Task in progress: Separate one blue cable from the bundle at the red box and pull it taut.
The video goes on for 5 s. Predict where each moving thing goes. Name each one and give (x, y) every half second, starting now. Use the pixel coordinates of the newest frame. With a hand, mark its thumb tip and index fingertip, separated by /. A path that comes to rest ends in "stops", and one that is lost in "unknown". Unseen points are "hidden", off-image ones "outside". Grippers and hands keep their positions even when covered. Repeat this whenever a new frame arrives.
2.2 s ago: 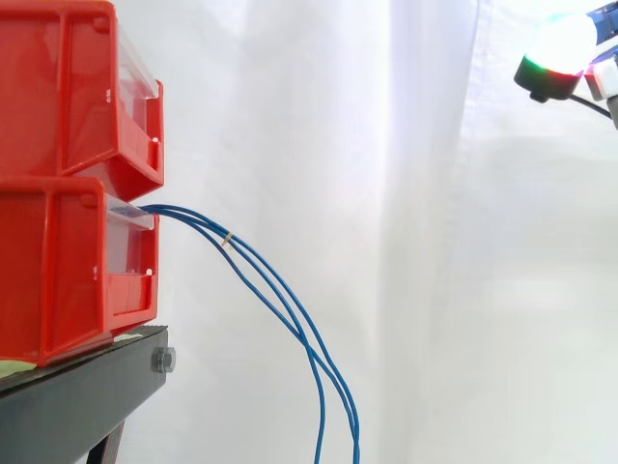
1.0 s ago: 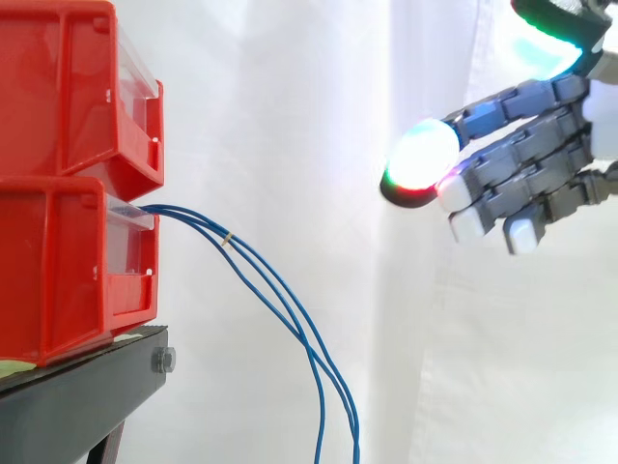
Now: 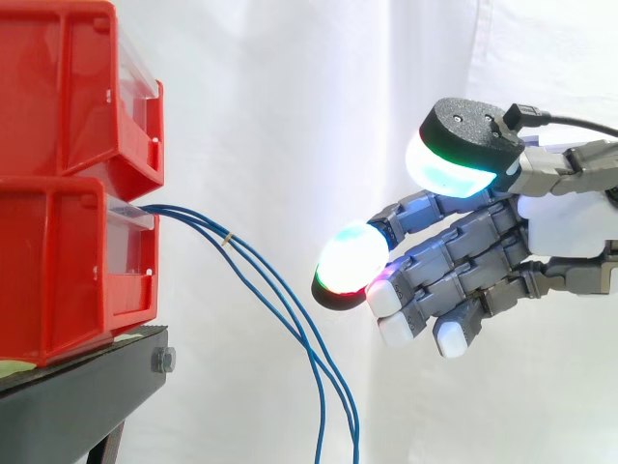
blue cable: (292, 298) (292, 298) (292, 298) (292, 298) (292, 298) (294, 297) (296, 297) (299, 296) (309, 290) (329, 280) (344, 273)
taped blue cable bundle: (275, 302) (275, 302) (275, 302) (275, 302) (276, 302) (278, 302) (280, 301) (284, 299) (295, 294) (315, 284) (330, 277)
five-fingered robot hand: (434, 164)/(344, 266) (401, 227)/(318, 318) (338, 267)/(251, 363) (322, 242)/(218, 350) (323, 239)/(220, 337) (327, 247)/(228, 340) (324, 247)/(226, 336) (313, 244)/(218, 326) (309, 240)/(223, 310) (310, 216)/(223, 283) (311, 201)/(225, 263)

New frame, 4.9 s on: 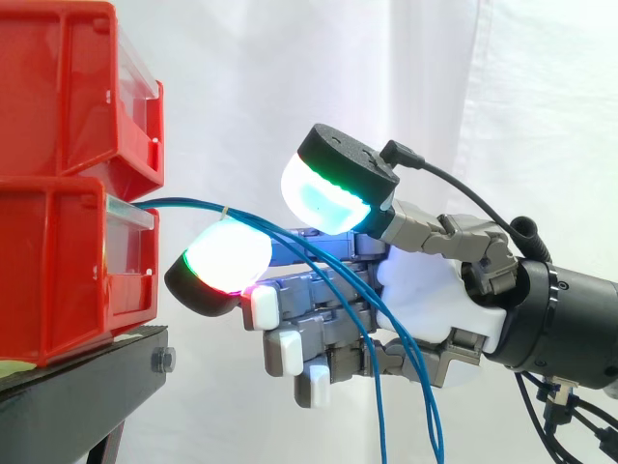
blue cable: (346, 272) (338, 276) (343, 277) (350, 271) (351, 263) (339, 266) (337, 269) (335, 272) (333, 275) (332, 272) (333, 267)
taped blue cable bundle: (331, 276) (325, 279) (331, 278) (339, 272) (345, 266) (336, 267) (332, 270) (328, 272) (326, 272) (324, 273) (313, 280)
five-fingered robot hand: (310, 197)/(223, 261) (313, 216)/(231, 269) (327, 228)/(246, 270) (333, 222)/(262, 267) (321, 200)/(274, 263) (319, 217)/(277, 262) (318, 221)/(275, 264) (317, 225)/(273, 265) (322, 229)/(275, 263) (335, 242)/(279, 261) (340, 255)/(280, 265)

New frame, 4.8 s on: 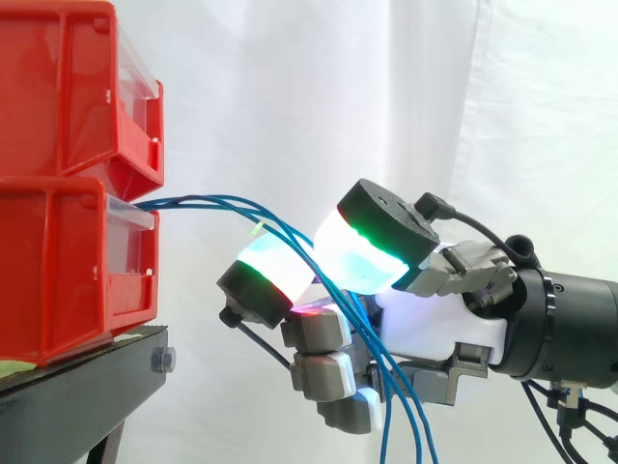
blue cable: (334, 267) (332, 268) (330, 270) (326, 276) (327, 282) (339, 271) (367, 201) (382, 168) (379, 192) (376, 217) (385, 258)
taped blue cable bundle: (320, 276) (302, 285) (285, 294) (280, 297) (279, 299) (280, 297) (325, 262) (343, 248) (319, 267) (295, 285) (288, 287)
five-fingered robot hand: (343, 257)/(280, 264) (336, 251)/(281, 268) (328, 246)/(281, 272) (317, 215)/(274, 275) (313, 241)/(279, 282) (318, 226)/(286, 268) (343, 157)/(311, 201) (365, 129)/(333, 176) (381, 165)/(349, 212) (398, 200)/(365, 247) (421, 244)/(389, 293)

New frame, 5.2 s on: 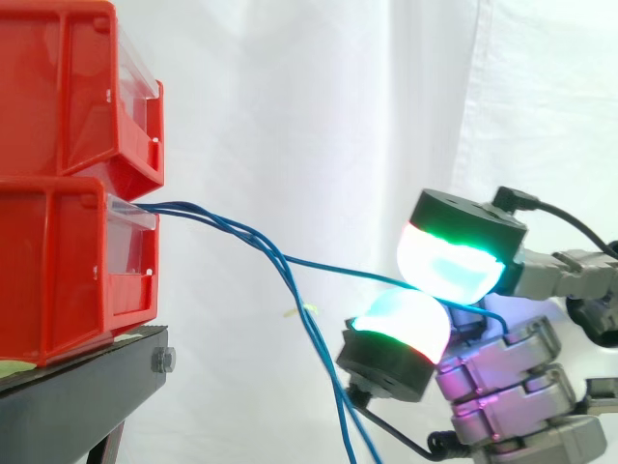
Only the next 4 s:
blue cable: (393, 281) (447, 231) stops
taped blue cable bundle: (292, 288) (391, 258) (380, 259) stops
five-fingered robot hand: (436, 269)/(407, 319) (508, 215)/(479, 267) (514, 217)/(483, 268) stops

